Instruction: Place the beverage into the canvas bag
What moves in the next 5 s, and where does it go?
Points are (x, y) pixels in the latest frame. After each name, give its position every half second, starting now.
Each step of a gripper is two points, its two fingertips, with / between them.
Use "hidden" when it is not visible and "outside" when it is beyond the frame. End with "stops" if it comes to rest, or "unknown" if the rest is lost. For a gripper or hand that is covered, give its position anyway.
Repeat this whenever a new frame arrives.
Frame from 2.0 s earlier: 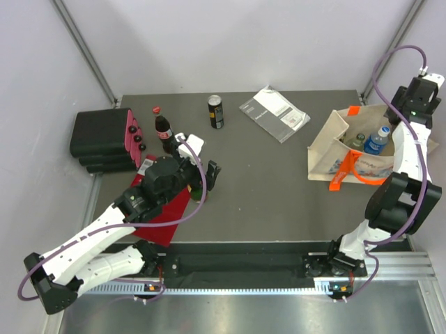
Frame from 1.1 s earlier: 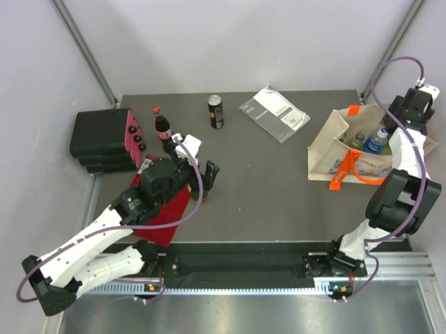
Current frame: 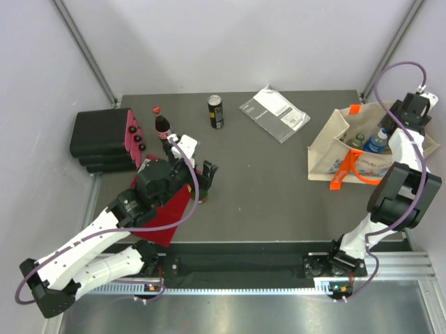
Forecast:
green glass bottle: (197, 188) (197, 188) (197, 188) (197, 188) (197, 188) (197, 188) (197, 188) (200, 187) (225, 182) (260, 155) (318, 110)
robot's left gripper: (193, 152)/(217, 166) (191, 152)/(215, 165) (191, 151)/(215, 164) (190, 151)/(214, 164) (186, 151)/(210, 162) (146, 149)/(175, 148) (135, 150)/(164, 146) (137, 150)/(166, 146) (140, 150)/(169, 146) (144, 149)/(173, 147) (146, 149)/(175, 147)
robot's right gripper: (388, 125)/(403, 134) (388, 125)/(403, 134) (387, 122)/(405, 132) (399, 88)/(420, 98) (278, 120)/(298, 117) (198, 183)/(208, 167) (178, 183)/(187, 167) (185, 176)/(188, 172) (206, 171)/(211, 166) (252, 138)/(258, 135) (326, 80)/(334, 80)

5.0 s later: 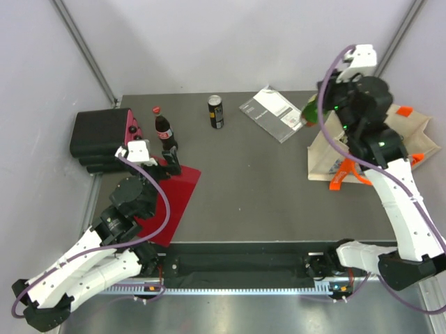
green glass bottle: (316, 109) (358, 115) (368, 133) (361, 139) (356, 145) hidden hidden hidden hidden hidden hidden
robot's right gripper: (320, 82)/(328, 82) (379, 81)/(387, 83) (379, 105)/(387, 107) (370, 112)/(378, 114) (361, 129)/(368, 130) (353, 139)/(359, 141) (350, 141)/(356, 143) (347, 145)/(353, 146) (343, 144)/(353, 148) (347, 135)/(362, 141) (345, 112)/(362, 117)

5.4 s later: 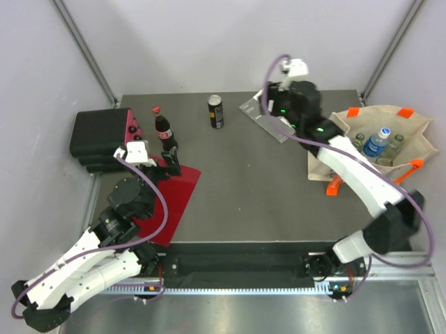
black beverage can: (216, 112) (216, 112) (216, 112) (220, 114) (243, 125) (275, 120) (336, 123) (374, 137) (374, 145) hidden hidden
robot's left gripper: (147, 149)/(175, 147) (147, 149)/(176, 147) (150, 149)/(178, 148) (150, 149)/(179, 148) (154, 149)/(183, 149) (168, 151)/(196, 154) stops
robot's right gripper: (259, 98)/(277, 95) (209, 101)/(229, 92) (202, 103)/(221, 94) (208, 106)/(218, 101) (233, 127)/(245, 120) (271, 100)/(287, 95) (346, 99)/(365, 100) (394, 103)/(414, 109) (387, 129)/(403, 136) (374, 141)/(389, 148) (367, 147)/(381, 154)

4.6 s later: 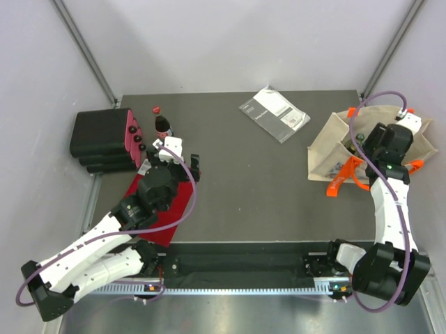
cola bottle with red cap: (164, 131) (164, 131) (164, 131) (164, 131) (164, 131) (164, 131) (164, 131) (164, 131) (164, 131) (163, 133) (197, 144)
robot's left gripper: (170, 151)/(197, 156) (169, 151)/(196, 156) (169, 151)/(196, 156) (169, 151)/(196, 156) (169, 151)/(196, 156) (168, 151)/(196, 156) (173, 149)/(200, 152) (157, 119)/(181, 115) (146, 116)/(168, 110) (157, 113)/(163, 112) (196, 124)/(204, 126)
robot's right gripper: (371, 143)/(385, 150) (365, 148)/(379, 156) (361, 152)/(374, 159) (361, 152)/(373, 160) (361, 150)/(377, 160) (364, 125)/(387, 139) (283, 117)/(310, 117) (262, 154)/(284, 148) (264, 155)/(286, 148) (263, 155)/(285, 150) (275, 157)/(300, 152)

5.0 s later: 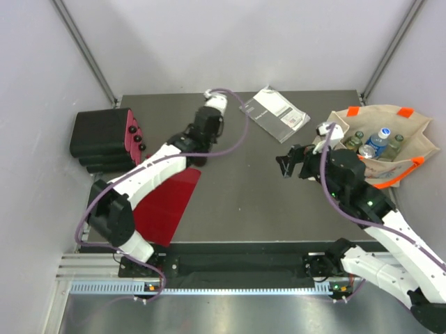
cola bottle with red cap: (200, 145) (255, 175) (264, 179) (264, 179) (264, 179) (264, 178) (276, 164) (308, 120) (348, 96) (387, 106) (410, 124)
robot's left gripper: (203, 126)/(210, 128) (256, 155)/(262, 159) (260, 150)/(278, 163) (216, 124)/(239, 130) (200, 140)/(221, 142) stops
robot's right gripper: (278, 156)/(303, 151) (307, 155)/(334, 154) (302, 158)/(329, 156) (277, 163)/(300, 158) (253, 167)/(275, 159) (261, 161)/(266, 159) (274, 139)/(281, 137) (301, 101)/(309, 100) (360, 59)/(370, 60) (413, 61)/(423, 64) (437, 83)/outside

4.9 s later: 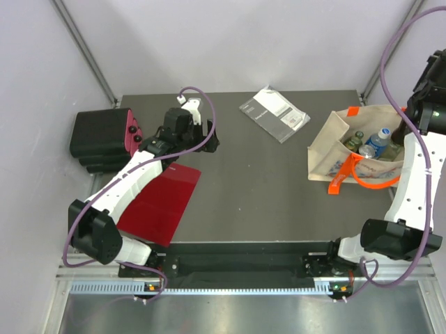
cola bottle with red cap: (411, 122) (401, 141) (394, 152) (391, 156) hidden hidden hidden hidden hidden hidden (385, 158)
robot's right gripper: (435, 78)/(445, 81) (424, 112)/(432, 116) (423, 122)/(431, 126) (420, 126)/(428, 130) (411, 135)/(418, 138) (407, 136)/(414, 140) (402, 139)/(409, 143) (403, 139)/(409, 143) (405, 140)/(414, 146) (402, 136)/(417, 146) (404, 102)/(431, 119)

